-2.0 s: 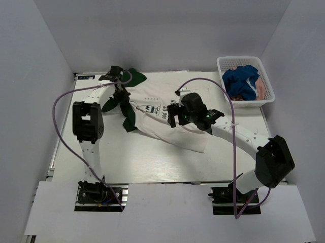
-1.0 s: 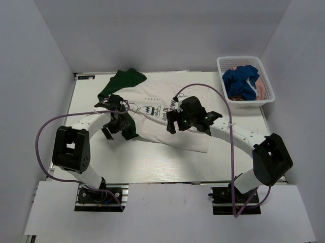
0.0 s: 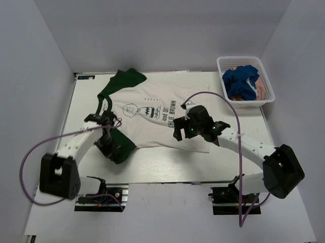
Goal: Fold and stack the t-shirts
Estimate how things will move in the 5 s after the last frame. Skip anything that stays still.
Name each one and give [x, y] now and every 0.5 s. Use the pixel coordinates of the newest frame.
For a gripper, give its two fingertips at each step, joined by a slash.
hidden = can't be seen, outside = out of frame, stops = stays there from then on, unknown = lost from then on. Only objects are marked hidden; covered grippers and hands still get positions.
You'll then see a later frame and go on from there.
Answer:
robot's left gripper: [115, 160]/[115, 160] [111, 165]/[124, 151] [118, 127]/[131, 118] [120, 117]/[134, 111] [118, 113]/[132, 107] [116, 122]/[129, 115] [108, 127]/[121, 120] [109, 124]/[123, 116] stops
robot's right gripper: [174, 135]/[187, 130] [177, 135]/[190, 130] [179, 129]/[193, 127] [184, 114]/[198, 114] [193, 101]/[207, 101] [195, 93]/[209, 93] [193, 102]/[205, 101] [192, 101]/[205, 101] [189, 101]/[201, 101] [189, 104]/[201, 104] [196, 103]/[196, 103]

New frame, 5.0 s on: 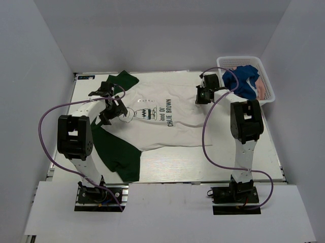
robot's left gripper: [111, 124]/[125, 116] [111, 123]/[125, 116] [111, 123]/[125, 115] [111, 123]/[125, 116] [112, 123]/[125, 116] [112, 124]/[125, 117] [112, 124]/[125, 117] [110, 130]/[124, 121] [102, 138]/[116, 128] [95, 144]/[110, 132] [95, 146]/[110, 134]
robot's right gripper: [196, 103]/[196, 103] [199, 102]/[199, 102] [202, 93]/[202, 93] [195, 101]/[204, 100] [197, 103]/[197, 103] [201, 91]/[201, 91] [201, 96]/[210, 95] [192, 99]/[207, 96] [148, 156]/[154, 141] [136, 180]/[138, 164] [129, 151]/[129, 151]

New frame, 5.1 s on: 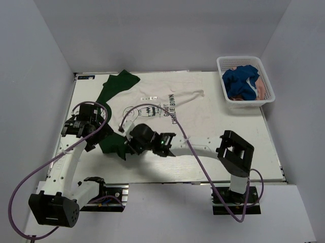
white t-shirt with green sleeves and Charlie Brown print: [153, 112] [154, 112] [154, 112] [154, 113] [154, 113] [150, 126] [148, 134] [148, 134] [149, 133] [151, 132] [152, 132]
robot's left gripper: [95, 146]/[110, 134] [103, 153]/[118, 143] [118, 162]/[130, 151] [127, 158]/[135, 150] [131, 151]/[131, 151] [122, 166]/[122, 166] [113, 172]/[127, 161] [113, 140]/[127, 130] [108, 108]/[120, 101] [105, 110]/[117, 102] [105, 109]/[117, 101]
robot's right gripper: [129, 146]/[129, 146] [143, 148]/[143, 148] [142, 153]/[142, 153] [146, 152]/[146, 152] [148, 152]/[148, 152] [140, 172]/[144, 166] [148, 178]/[154, 163] [169, 136]/[183, 133] [166, 112]/[179, 110] [192, 100]/[206, 101] [188, 96]/[201, 95]

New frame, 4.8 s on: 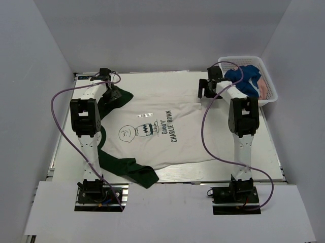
white t-shirt with green sleeves and Charlie Brown print: [152, 132] [152, 132] [152, 130] [152, 130] [154, 128] [158, 126] [159, 126] [160, 126] [163, 125] stops
robot's left gripper: [105, 109]/[117, 102] [105, 108]/[117, 101] [109, 104]/[121, 97] [111, 102]/[124, 94] [112, 102]/[124, 94] [111, 100]/[123, 92] [111, 99]/[124, 92] [114, 102]/[126, 95] [114, 104]/[126, 97] [115, 103]/[127, 95] [118, 107]/[132, 101]
robot's right gripper: [200, 98]/[214, 98] [185, 98]/[198, 96] [194, 103]/[202, 103] [197, 110]/[206, 109] [200, 108]/[200, 108] [207, 102]/[207, 102] [202, 105]/[217, 105] [186, 102]/[200, 103] [195, 103]/[208, 106] [199, 100]/[211, 102] [194, 113]/[209, 113]

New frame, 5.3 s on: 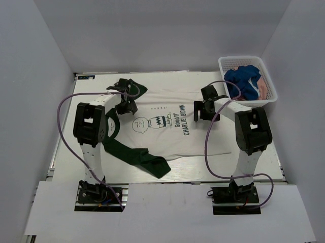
white t-shirt with green sleeves and Charlie Brown print: [164, 125] [162, 109] [160, 108] [160, 108] [159, 109] [157, 113] [156, 113] [156, 114] [157, 113] [157, 112] [158, 111]
robot's left gripper: [118, 118]/[132, 114] [120, 96]/[132, 91] [120, 107]/[135, 101] [132, 140]/[144, 136] [136, 140]/[136, 140] [117, 175]/[126, 168] [115, 181]/[130, 171] [123, 183]/[130, 179] [127, 179]/[127, 179] [130, 164]/[130, 164] [132, 159]/[132, 159]
robot's right gripper: [196, 121]/[211, 121] [193, 109]/[207, 108] [195, 115]/[210, 115] [195, 124]/[210, 126] [195, 128]/[210, 129] [195, 133]/[210, 134] [200, 129]/[214, 132] [203, 130]/[217, 135] [205, 131]/[219, 136] [210, 137]/[224, 143] [214, 137]/[214, 137]

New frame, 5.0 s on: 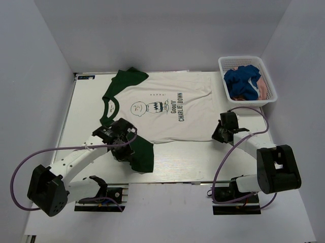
white t-shirt with green sleeves and Charlie Brown print: [158, 111] [159, 108] [158, 104] [158, 100] [158, 99] [158, 99] [156, 111] [153, 126] [151, 135] stops
robot's left gripper: [131, 160]/[131, 160] [141, 133]/[141, 133] [133, 106]/[133, 106] [124, 85]/[124, 85] [118, 90]/[131, 82] [120, 113]/[133, 105] [120, 130]/[132, 120] [111, 154]/[123, 142] [123, 140]/[136, 131] [126, 135]/[139, 126] [129, 105]/[141, 97]
robot's right gripper: [214, 137]/[214, 137] [211, 128]/[211, 128] [210, 116]/[210, 116] [211, 107]/[211, 107] [202, 102]/[215, 106] [190, 109]/[203, 112] [194, 121]/[208, 124] [191, 142]/[206, 142] [187, 132]/[202, 131] [187, 132]/[202, 132] [188, 125]/[203, 125]

